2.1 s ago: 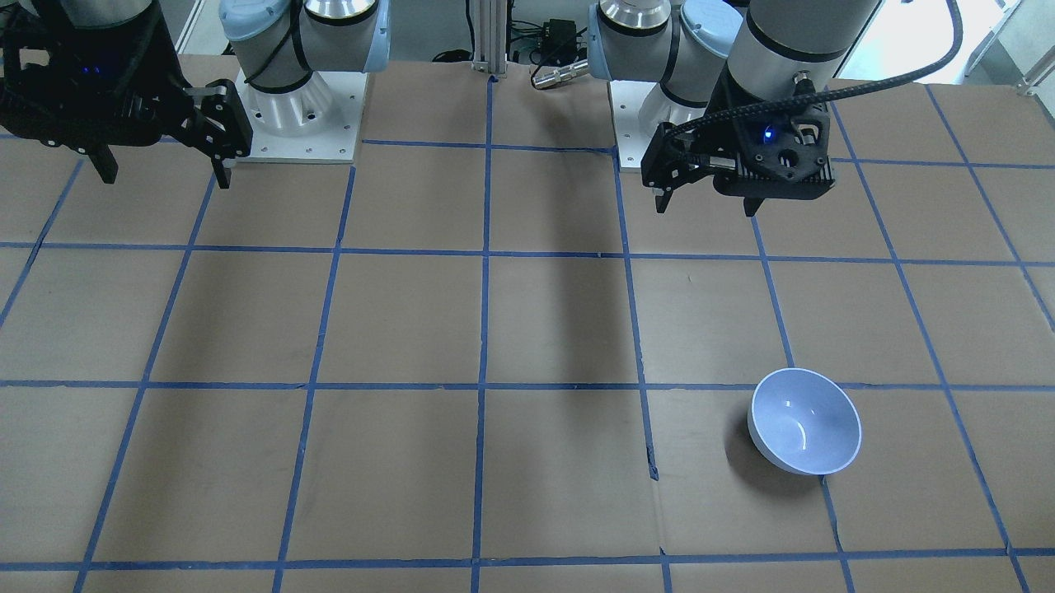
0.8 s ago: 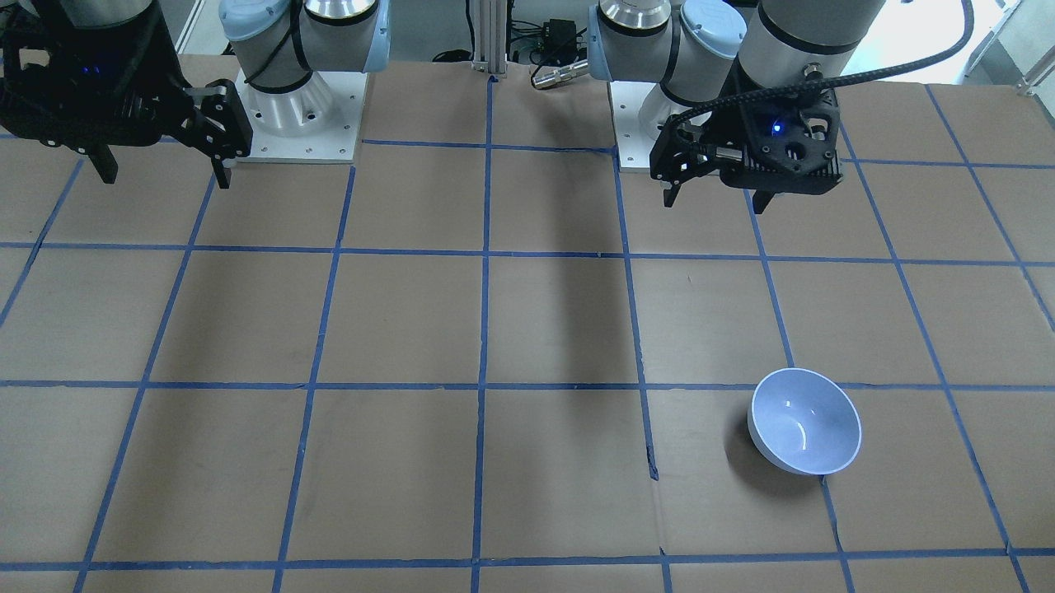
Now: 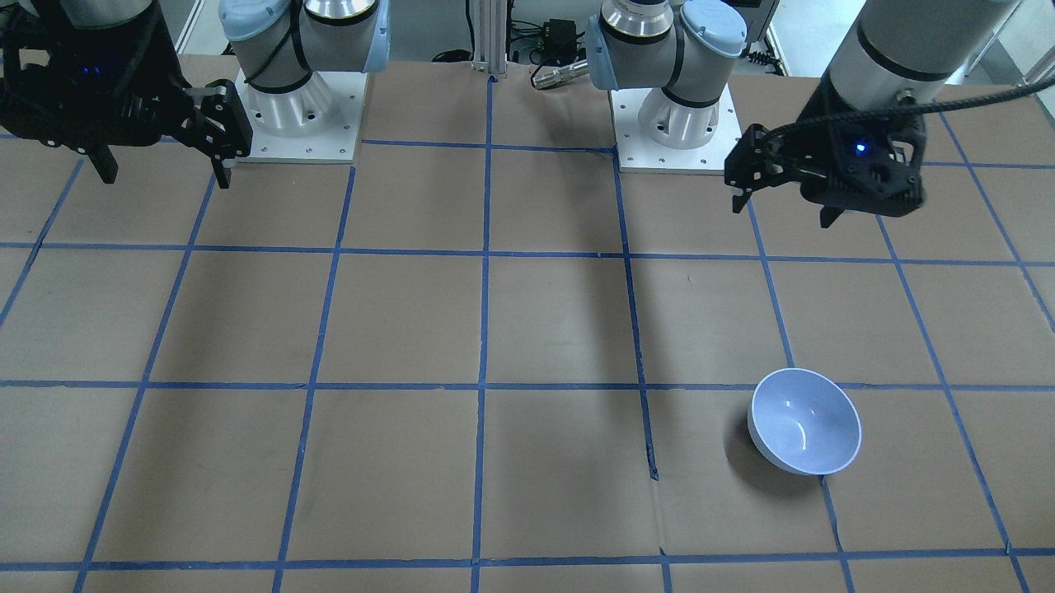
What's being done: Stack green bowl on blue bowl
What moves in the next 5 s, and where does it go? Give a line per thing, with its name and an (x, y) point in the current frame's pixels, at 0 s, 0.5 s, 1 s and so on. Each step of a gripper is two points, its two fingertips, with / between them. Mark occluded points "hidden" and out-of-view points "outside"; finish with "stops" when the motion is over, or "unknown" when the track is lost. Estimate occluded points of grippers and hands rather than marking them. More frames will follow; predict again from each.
robot's left gripper: (821, 222)/(742, 208) (933, 259)/(860, 235) (1035, 319)/(964, 289) outside/(1053, 339) outside outside outside outside outside outside outside

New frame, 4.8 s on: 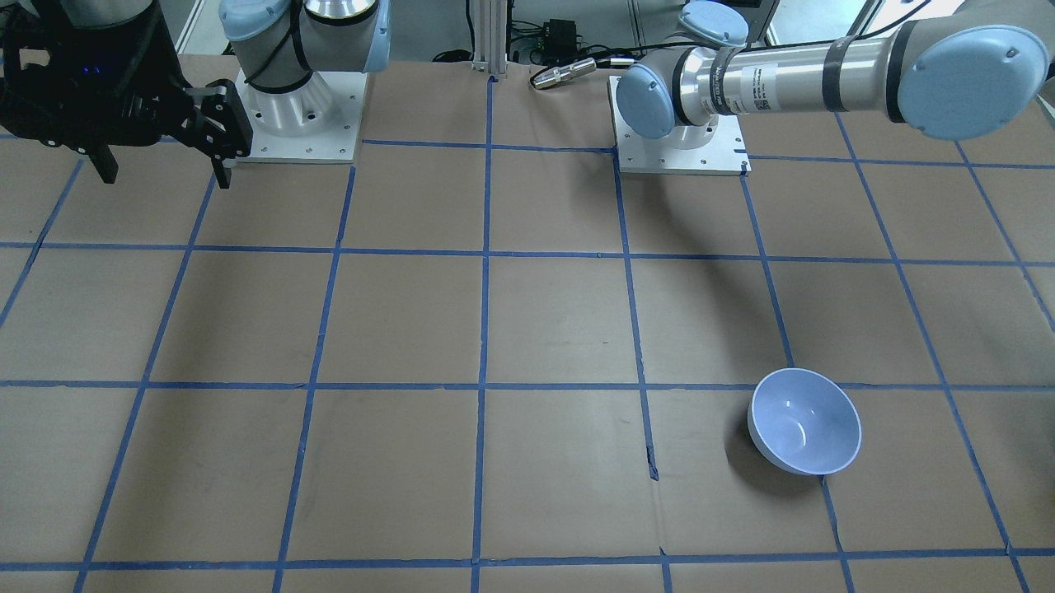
green bowl: hidden hidden hidden hidden hidden (1053, 504) (996, 465) (902, 401) (861, 400) (825, 404) (812, 409)
robot's left gripper: outside outside outside outside outside outside (991, 430)/(990, 426) (878, 352)/(877, 349) (820, 341)/(819, 338) (806, 347)/(805, 344) (813, 361)/(803, 336)

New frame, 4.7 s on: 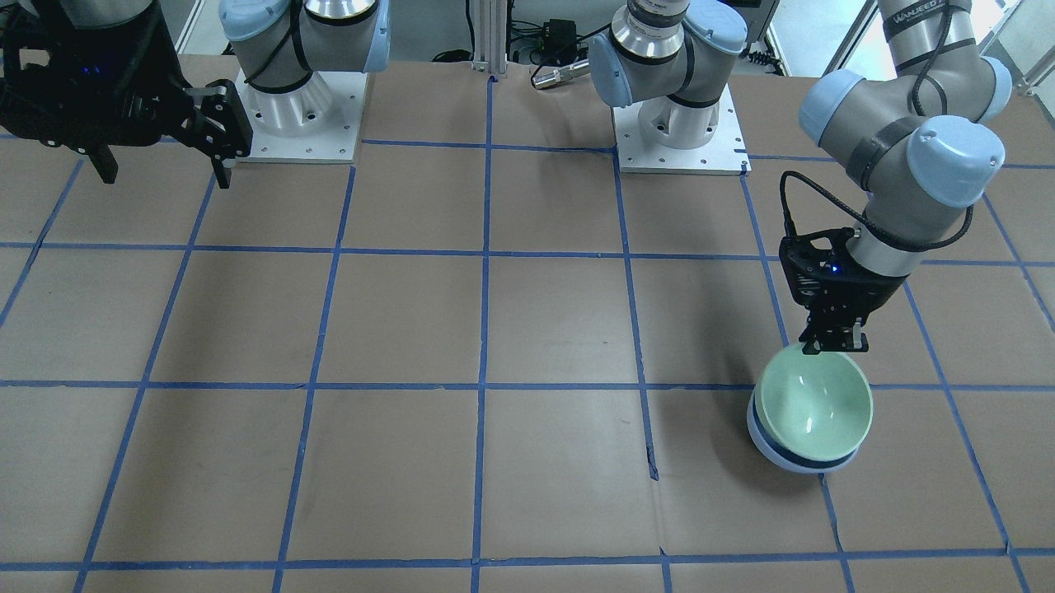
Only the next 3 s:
robot's left gripper: (805, 349)/(803, 344) (820, 368)/(804, 328) (812, 354)/(780, 303) (786, 291)/(739, 237) (758, 239)/(690, 197) (738, 204)/(661, 185) (738, 180)/(659, 174)

